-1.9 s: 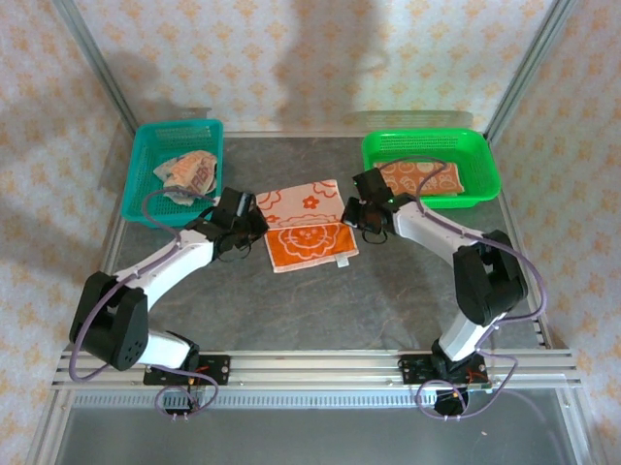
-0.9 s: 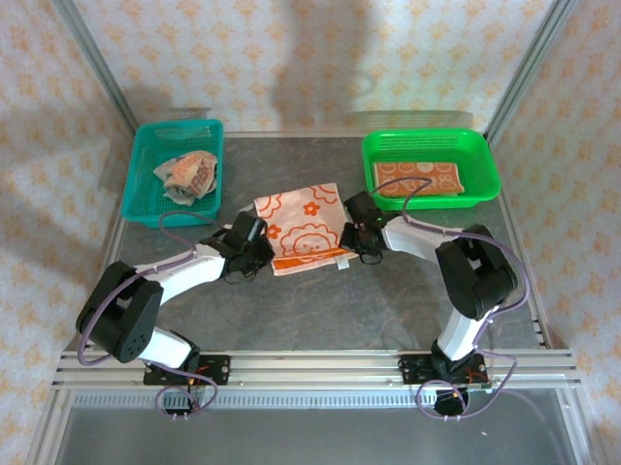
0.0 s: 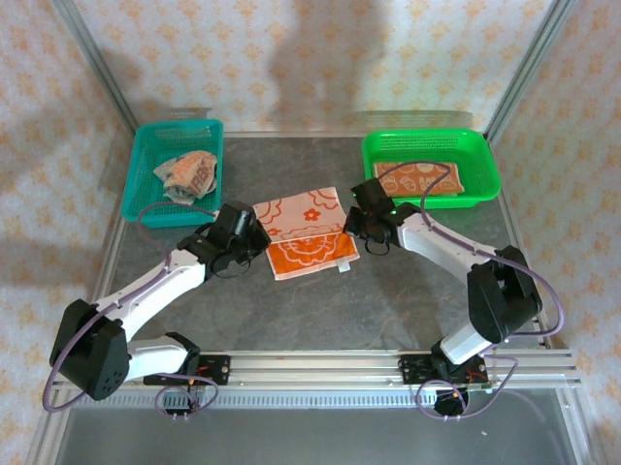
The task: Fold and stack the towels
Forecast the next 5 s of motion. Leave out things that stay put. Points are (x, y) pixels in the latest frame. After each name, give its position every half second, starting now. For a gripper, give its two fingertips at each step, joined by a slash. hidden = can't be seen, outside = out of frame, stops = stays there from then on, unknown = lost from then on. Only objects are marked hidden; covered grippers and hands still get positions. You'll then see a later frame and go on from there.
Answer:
orange flower-patterned towel: (306, 233) (306, 234) (306, 238) (310, 239) (309, 243) (305, 262) stops
robot's left gripper: (266, 239)/(266, 239) (269, 256)/(269, 255) (273, 275)/(276, 273) (274, 257)/(281, 253) (281, 267)/(281, 267) (264, 282)/(264, 282) (267, 231)/(267, 231) (259, 231)/(259, 231) (257, 229)/(258, 229) (252, 219)/(260, 217) (252, 226)/(260, 224)
robot's right gripper: (355, 226)/(355, 226) (357, 235)/(357, 235) (358, 257)/(360, 257) (350, 237)/(360, 239) (344, 253)/(347, 253) (343, 273)/(348, 274) (333, 221)/(333, 221) (336, 219)/(336, 219) (336, 217)/(340, 217) (338, 204)/(346, 205) (337, 213)/(345, 214)

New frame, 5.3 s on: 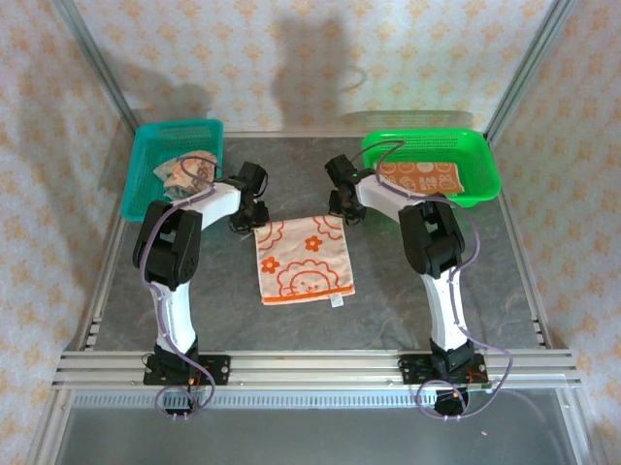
orange flower-patterned towel: (305, 260) (305, 260) (304, 259) (304, 259) (304, 259) (304, 261) (305, 264) (305, 267) (306, 271) stops
robot's left gripper: (254, 225)/(258, 224) (259, 225)/(259, 225) (258, 216)/(258, 216) (258, 219)/(258, 219) (258, 222)/(258, 222) (258, 224)/(258, 224) (255, 222)/(255, 222) (257, 254)/(258, 254) (248, 261)/(260, 258) (255, 261)/(263, 258) (255, 261)/(263, 258)
robot's right gripper: (341, 214)/(344, 214) (342, 214)/(342, 214) (341, 204)/(345, 205) (337, 212)/(345, 215) (339, 217)/(346, 219) (343, 216)/(343, 216) (345, 216)/(345, 216) (345, 247)/(349, 248) (344, 247)/(355, 249) (342, 249)/(350, 250) (354, 265)/(361, 267)

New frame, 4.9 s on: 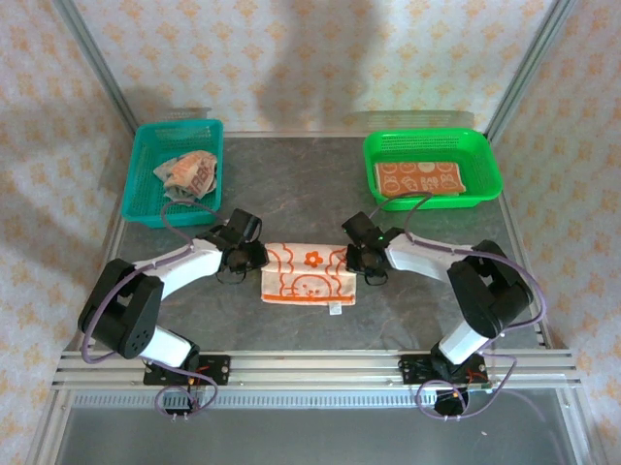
orange flower-patterned towel: (309, 274) (309, 274) (309, 274) (309, 275) (308, 277) (307, 282) (306, 285) stops
robot's left gripper: (255, 261)/(263, 259) (259, 261)/(265, 259) (261, 263)/(267, 261) (264, 262)/(265, 262) (259, 263)/(259, 263) (256, 292)/(256, 292) (248, 305)/(259, 300) (252, 291)/(272, 285) (254, 294)/(268, 291) stops
robot's right gripper: (354, 265)/(360, 267) (350, 259)/(357, 261) (352, 264)/(360, 267) (357, 264)/(357, 264) (359, 262)/(359, 262) (361, 288)/(361, 288) (359, 294)/(366, 296) (348, 282)/(368, 287) (341, 279)/(361, 284) (330, 280)/(350, 284) (338, 280)/(358, 284)

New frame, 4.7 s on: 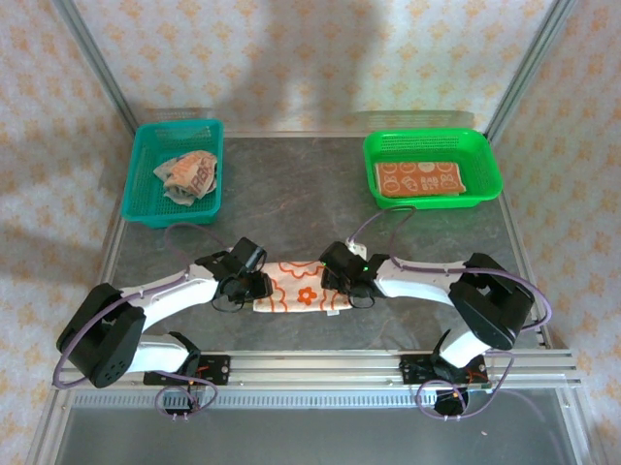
orange flower-patterned towel: (303, 287) (303, 287) (310, 286) (321, 279) (331, 248) (341, 201) (371, 172) (387, 168) (397, 171) (407, 175) (415, 177)
robot's left gripper: (254, 294)/(267, 291) (254, 294)/(267, 291) (254, 294)/(269, 290) (259, 280)/(278, 274) (249, 260)/(281, 251) (242, 260)/(274, 250) (238, 254)/(271, 246) (240, 250)/(273, 242) (239, 247)/(273, 238) stops
robot's right gripper: (330, 279)/(350, 283) (336, 282)/(356, 285) (346, 284)/(355, 286) (356, 279)/(356, 279) (359, 214)/(359, 214) (356, 168)/(356, 168) (389, 145)/(389, 145) (420, 153)/(420, 153) (428, 158)/(428, 158) (434, 157)/(434, 157) (437, 161)/(438, 161)

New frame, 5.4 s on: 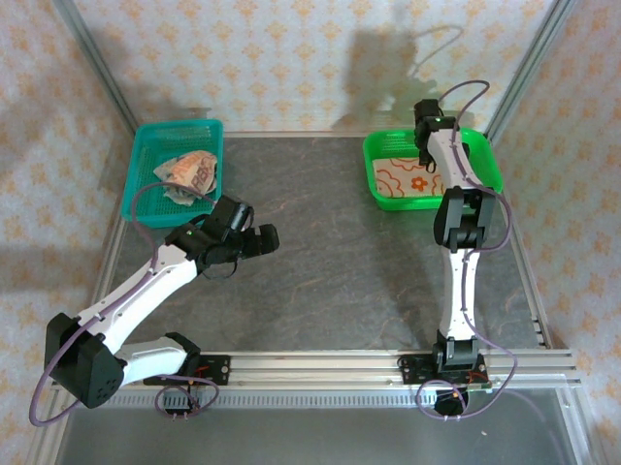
beige towel with lettering: (187, 176) (187, 176) (188, 177) (186, 176) (214, 134) (305, 211) (324, 234) (323, 234) (322, 234) (327, 233) (329, 232)
robot's left gripper: (237, 248)/(271, 239) (204, 219)/(240, 210) (172, 191)/(201, 179) (188, 184)/(189, 183) (205, 112)/(206, 111) (299, 208)/(310, 205) (285, 248)/(307, 243) (287, 251)/(303, 247) (282, 255)/(294, 252) (286, 261)/(300, 257) (287, 260)/(299, 256)
robot's right gripper: (435, 161)/(461, 160) (426, 163)/(460, 171) (406, 181)/(441, 193) (396, 188)/(431, 202) (391, 187)/(425, 201) (385, 195)/(419, 209) (359, 223)/(388, 231) (355, 231)/(369, 234) (359, 233)/(359, 233) (367, 216)/(367, 216) (371, 219)/(375, 219)

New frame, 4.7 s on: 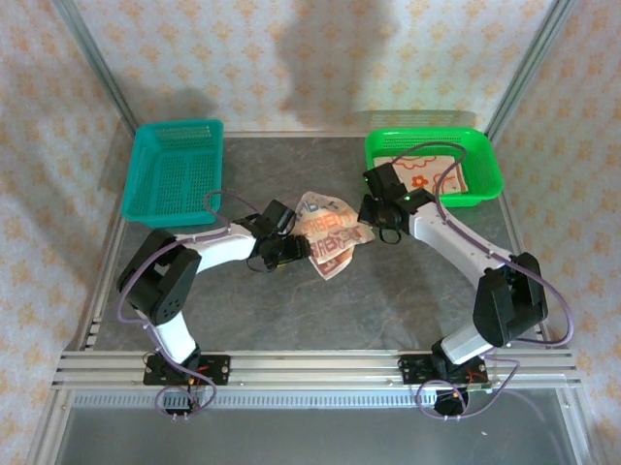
beige towel with lettering: (330, 232) (329, 232) (324, 232) (323, 232) (281, 239) (285, 241) (287, 241) (287, 240) (286, 240) (290, 237) (303, 230)
robot's left gripper: (286, 260)/(306, 253) (290, 257)/(290, 257) (282, 248)/(283, 247) (280, 243)/(288, 241) (256, 235)/(266, 233) (249, 268)/(259, 265) (253, 269)/(262, 267) (254, 267)/(263, 265) (250, 265)/(258, 262) (253, 267)/(258, 266) (257, 248)/(262, 247)
robot's right gripper: (373, 214)/(373, 214) (368, 228)/(373, 230) (355, 237)/(368, 240) (352, 235)/(359, 237) (292, 260)/(301, 260) (313, 235)/(323, 235) (311, 262)/(323, 261) (304, 268)/(317, 267) (315, 268)/(315, 268) (329, 224)/(329, 224) (358, 206)/(358, 206)

